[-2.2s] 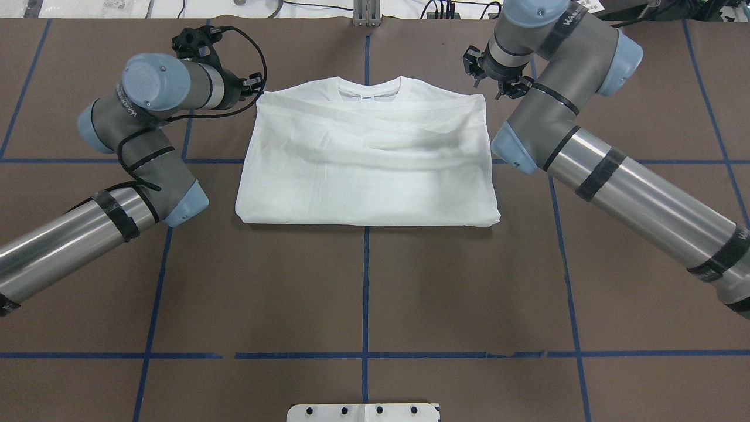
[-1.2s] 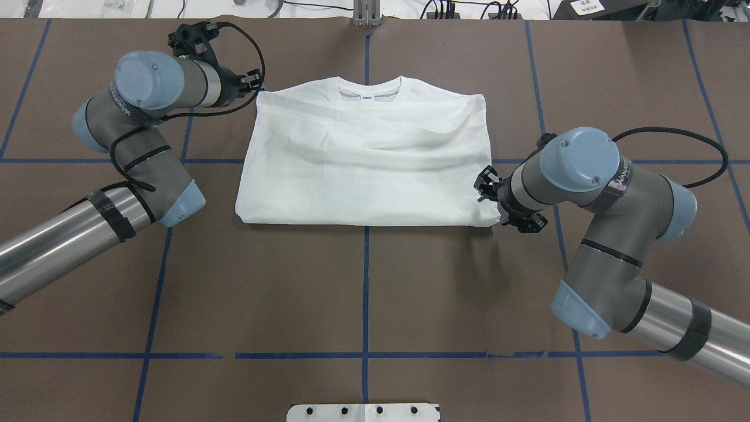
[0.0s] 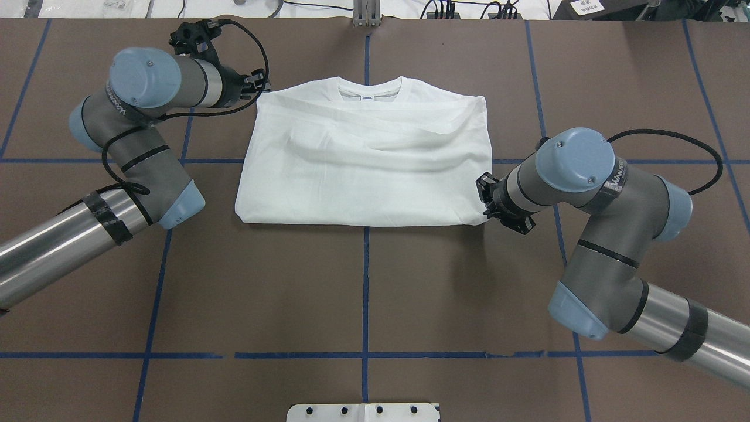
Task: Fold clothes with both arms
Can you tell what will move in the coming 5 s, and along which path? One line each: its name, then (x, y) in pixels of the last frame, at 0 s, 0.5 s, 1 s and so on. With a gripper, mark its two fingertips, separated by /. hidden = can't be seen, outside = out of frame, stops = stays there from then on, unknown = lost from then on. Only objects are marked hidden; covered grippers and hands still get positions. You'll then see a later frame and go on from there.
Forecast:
white T-shirt: (367, 156) (391, 177) (414, 221) (435, 267) (448, 295) (450, 298) (451, 301) (451, 301) (437, 285) (420, 266) (402, 227)
robot's left gripper: (250, 95)/(268, 88) (272, 116)/(289, 107) (285, 169)/(303, 158) (284, 210)/(303, 197) (283, 246)/(306, 231) (290, 282)/(315, 267) (293, 289)/(316, 276) (303, 275)/(314, 269) (305, 246)/(305, 245) (305, 174)/(306, 174) (319, 112)/(320, 112)
robot's right gripper: (489, 214)/(489, 215) (509, 241)/(510, 242) (514, 329)/(515, 330) (517, 419)/(518, 420) outside (507, 384)/(533, 415) (518, 280)/(553, 325) (519, 275)/(555, 320) (520, 274)/(555, 319) (515, 263)/(550, 308) (508, 250)/(541, 295)

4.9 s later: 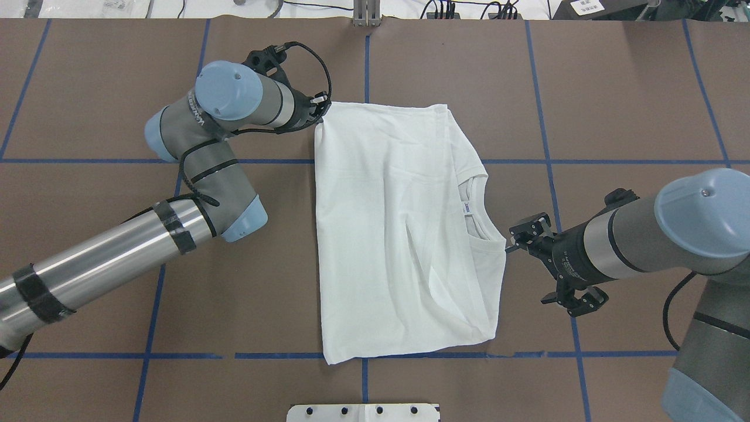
white T-shirt: (404, 231) (389, 205) (384, 200) stops
robot's left gripper: (319, 119)/(319, 118) (319, 92)/(319, 92) (298, 81)/(313, 75) (273, 101)/(291, 92) (240, 119)/(258, 110) (234, 123)/(253, 114) stops
robot's right gripper: (510, 251)/(543, 297) (496, 238)/(528, 283) (467, 228)/(500, 269) (437, 254)/(478, 281) (413, 275)/(460, 286) (399, 271)/(445, 266) (403, 268)/(447, 256) (398, 263)/(440, 251) (425, 244)/(465, 228) (515, 243)/(555, 222) (476, 221)/(519, 207)

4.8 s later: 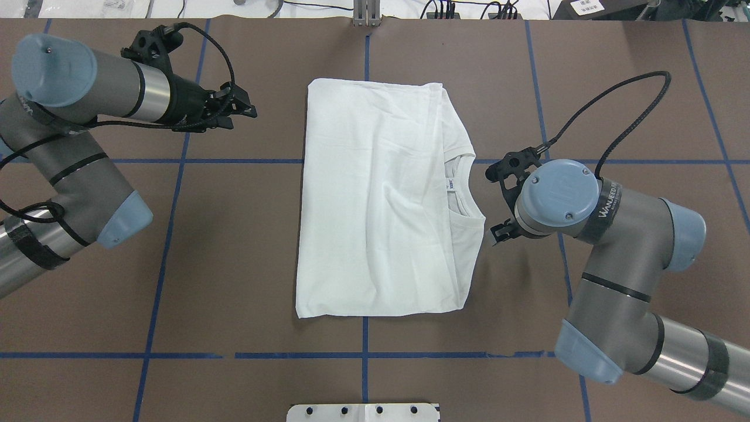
robot's right gripper: (503, 235)/(545, 216) (429, 204)/(473, 200) (403, 197)/(444, 205) (406, 206)/(438, 215) (405, 206)/(436, 214) (409, 208)/(427, 213) (418, 208)/(419, 208) (442, 203)/(442, 203) (439, 205)/(452, 209) (433, 206)/(472, 217) (426, 240)/(464, 261)

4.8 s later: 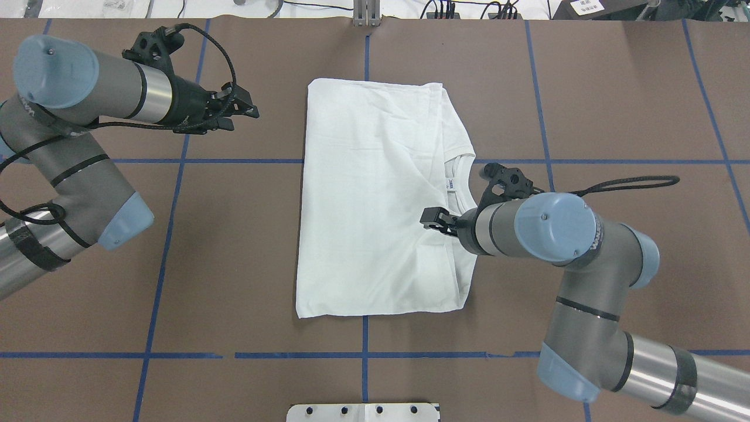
robot's left gripper: (234, 125)/(257, 113) (233, 125)/(257, 113) (234, 125)/(257, 113) (234, 124)/(257, 112) (233, 124)/(257, 112) (233, 124)/(256, 112) (240, 130)/(263, 117) (274, 213)/(297, 196) (290, 299)/(314, 284) (293, 318)/(316, 305) (297, 328)/(317, 317)
robot's right gripper: (428, 224)/(467, 241) (446, 259)/(482, 283) (450, 275)/(482, 306) (440, 286)/(471, 316) (440, 292)/(464, 316) (449, 300)/(454, 306) (456, 305)/(458, 307) (456, 312)/(458, 314) stops

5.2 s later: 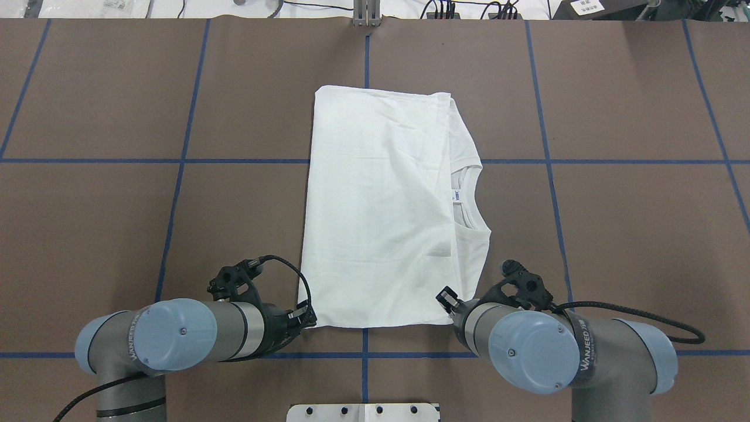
white T-shirt: (390, 210) (390, 210) (385, 222) (376, 252) (376, 241) (376, 229) (377, 215) (377, 203) (374, 197) stops
robot's left gripper: (298, 328)/(315, 319) (306, 324)/(307, 324) (299, 335)/(300, 335) (301, 377)/(302, 376) (306, 383)/(307, 383) (310, 313)/(310, 313) (307, 215)/(308, 215) (300, 160)/(301, 160) (295, 147)/(295, 146) (291, 138)/(292, 137) (261, 122)/(283, 113)
robot's right gripper: (455, 313)/(456, 315) (454, 313)/(456, 315) (443, 316)/(445, 318) (435, 341)/(437, 343) (433, 339)/(435, 341) (443, 281)/(445, 283) (447, 208)/(449, 209) (438, 163)/(440, 165) (435, 151)/(437, 152) (429, 140)/(432, 142) (459, 114)/(486, 128)

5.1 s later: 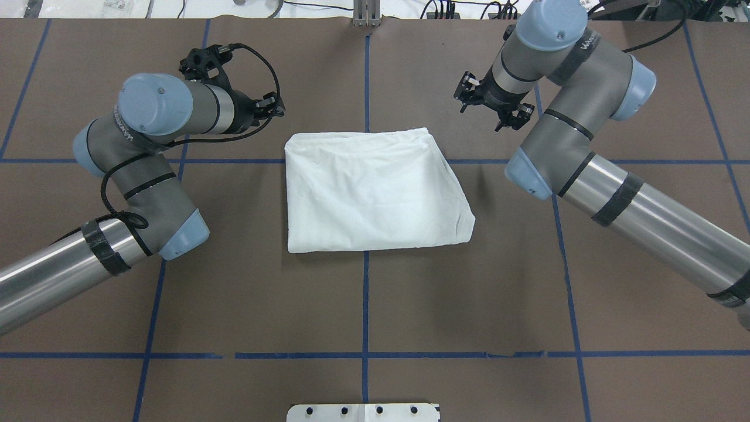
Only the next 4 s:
robot's left gripper: (259, 120)/(281, 111) (232, 118)/(255, 113) (116, 102)/(140, 107) outside outside outside outside outside outside
robot's right gripper: (465, 112)/(495, 127) (531, 103)/(571, 119) (654, 102)/(698, 107) outside outside outside outside outside outside

